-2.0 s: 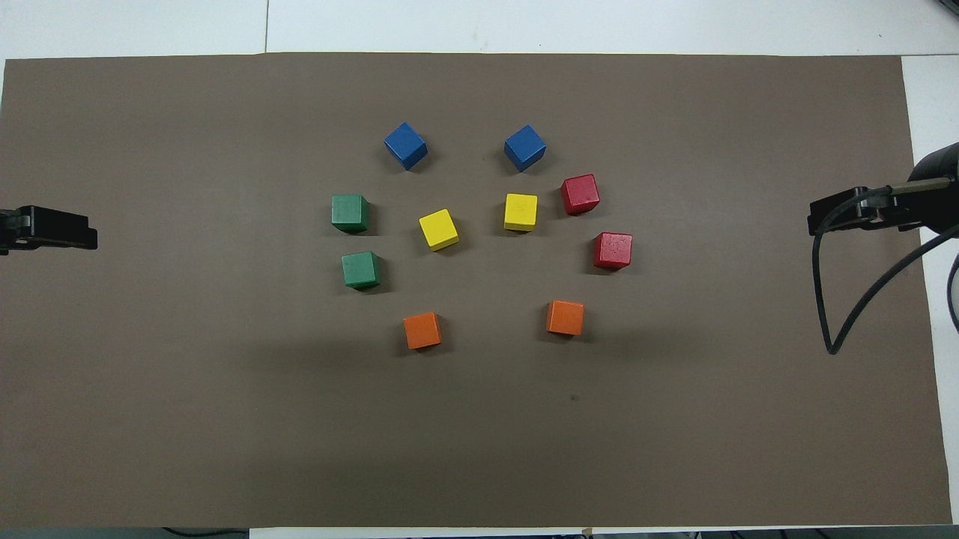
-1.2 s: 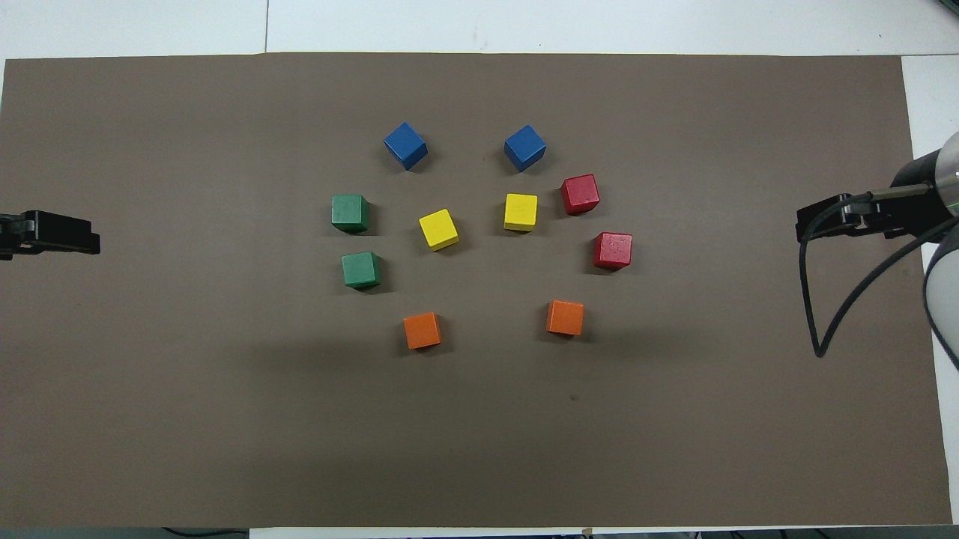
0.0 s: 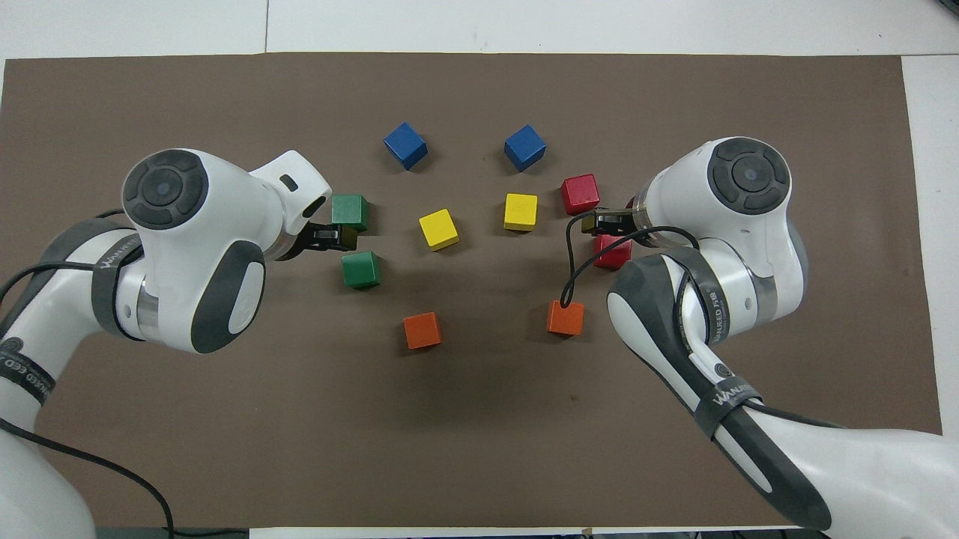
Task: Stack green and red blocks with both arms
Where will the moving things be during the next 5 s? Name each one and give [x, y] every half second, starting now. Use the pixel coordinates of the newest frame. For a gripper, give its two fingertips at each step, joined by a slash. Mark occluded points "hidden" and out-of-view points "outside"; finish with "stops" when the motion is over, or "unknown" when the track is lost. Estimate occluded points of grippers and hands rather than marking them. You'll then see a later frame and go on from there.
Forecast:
green block: [361, 269] [361, 269] [361, 269] [361, 270] [363, 273] [279, 264] [151, 281] [145, 302] stops
red block: [611, 250] [611, 250] [611, 250] [625, 243] [718, 190] [754, 196] [746, 201] [742, 204] [745, 204] hidden [745, 204]
robot's left gripper: [339, 240]/[281, 239] [375, 247]/[322, 248] [377, 254]/[326, 259] [383, 254]/[338, 261] [380, 257]/[350, 262] [305, 249]/[273, 254] [177, 270]/[144, 272] [166, 291]/[135, 292] [165, 292]/[135, 293] [172, 290]/[120, 291] [147, 243]/[89, 242]
robot's right gripper: [654, 231]/[597, 227] [648, 249]/[595, 246] [642, 253]/[594, 249] [630, 253]/[600, 252] [734, 193]/[702, 197] [770, 198]/[740, 202] [761, 203]/[732, 207] [770, 205]/[723, 211] [768, 181]/[710, 187] [651, 186]/[589, 187] [614, 175]/[557, 177]

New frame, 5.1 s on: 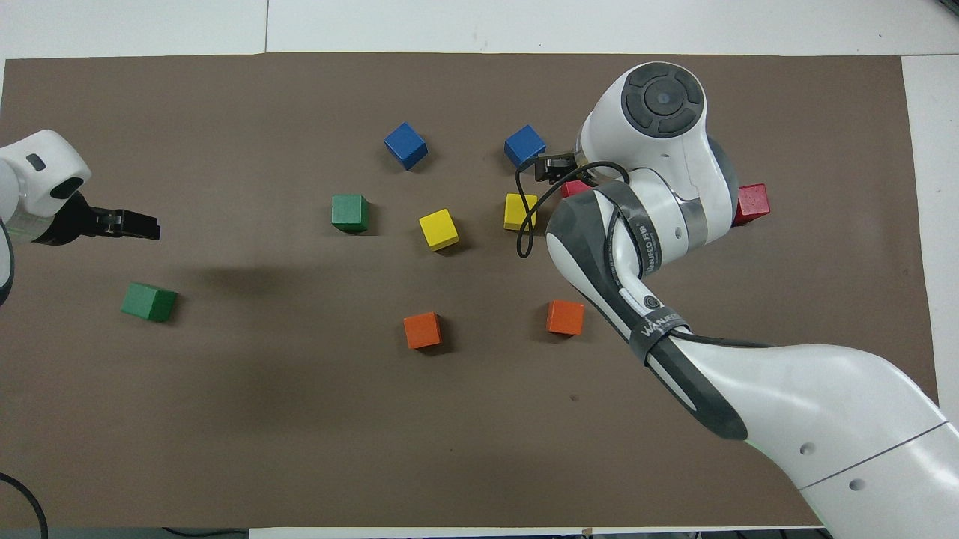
green block: [349, 213] [349, 213] [349, 213] [350, 213] [350, 215] [306, 205] [168, 243] [113, 271] [116, 284] [123, 289] [124, 291]
red block: [580, 193] [580, 193] [580, 193] [580, 193] hidden [773, 172] [766, 187] stops
robot's left gripper: [151, 231]/[91, 229] [277, 181]/[217, 183] [350, 180]/[297, 179] [370, 200]/[320, 195] [369, 211]/[334, 207] [332, 201]/[301, 199] [173, 234]/[139, 230] [138, 272]/[107, 264] [136, 283]/[106, 274] [144, 289]/[114, 280] [148, 292]/[111, 280]
robot's right gripper: [612, 174]/[555, 176] [604, 167]/[551, 167] [600, 169]/[548, 169] [594, 185]/[555, 184] [655, 160]/[621, 164] [776, 155]/[742, 165] [780, 175]/[747, 183] [783, 180]/[750, 185] [784, 175]/[751, 178] [781, 183]/[749, 185] [780, 186]/[747, 187]

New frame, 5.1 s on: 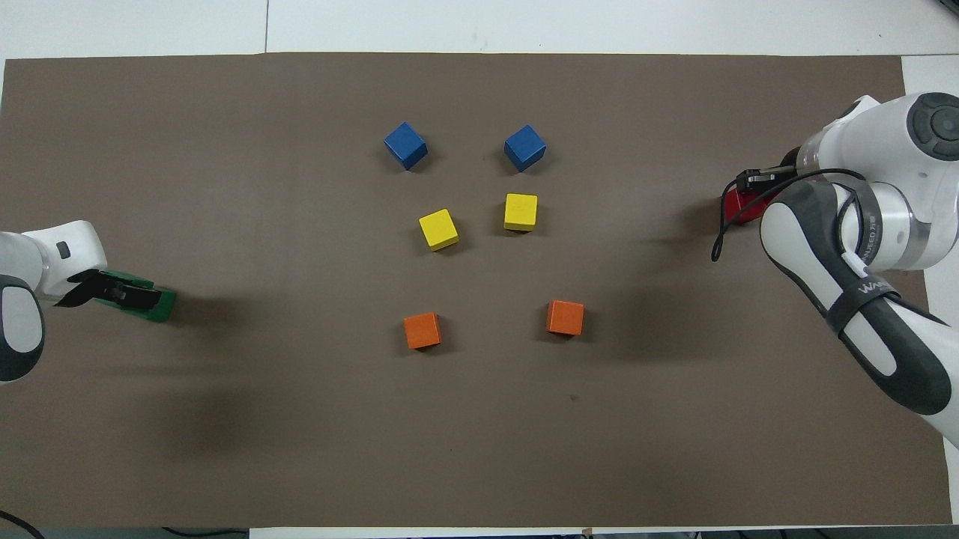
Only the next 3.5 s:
robot's left gripper: [151, 294]/[103, 278] [111, 265]/[54, 246] [61, 234]/outside [36, 244]/outside [52, 266]/outside [60, 262]/outside [65, 251]/outside [61, 244]/outside
robot's right gripper: [778, 186]/[746, 187] [775, 186]/[742, 187] [767, 186]/[735, 187] [768, 186]/[735, 187] [770, 186]/[737, 187] [771, 185]/[736, 187] [783, 183]/[729, 185] [800, 179]/[740, 183]

